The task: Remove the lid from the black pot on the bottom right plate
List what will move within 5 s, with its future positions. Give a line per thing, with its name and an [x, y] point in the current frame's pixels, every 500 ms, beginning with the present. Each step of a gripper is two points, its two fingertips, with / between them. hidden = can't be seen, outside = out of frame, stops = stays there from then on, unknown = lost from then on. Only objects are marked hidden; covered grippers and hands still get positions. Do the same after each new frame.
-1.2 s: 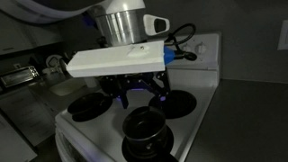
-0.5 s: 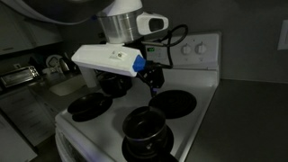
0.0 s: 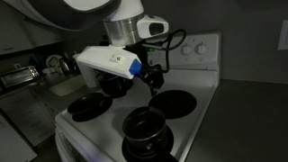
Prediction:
robot gripper: [129, 87]/[153, 96] [137, 92]/[157, 103] [143, 98]/[158, 110] [147, 101]/[159, 115] [147, 102]/[158, 117] [144, 103]/[154, 118] [139, 104]/[147, 120] [130, 106]/[137, 123] [138, 111]/[144, 122] [144, 113]/[149, 121] [145, 113]/[149, 119]

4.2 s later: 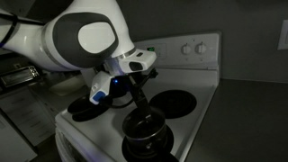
glass lid with black knob: [144, 123] [144, 122] [144, 121] [142, 121] [137, 124] [137, 119] [135, 104] [123, 92] [113, 97] [108, 107] [105, 116]
black saucepan with long handle: [146, 133] [146, 132] [146, 131] [145, 131] [140, 134] stops
robot gripper: [144, 114]/[149, 122] [144, 113]/[149, 120] [145, 113]/[149, 119] [144, 112]/[147, 118] [139, 114]/[142, 119] [138, 108]/[141, 114] [135, 94]/[139, 98] [122, 84]/[126, 86] [112, 90]/[116, 91] [107, 100]/[111, 101] [105, 109]/[109, 110]

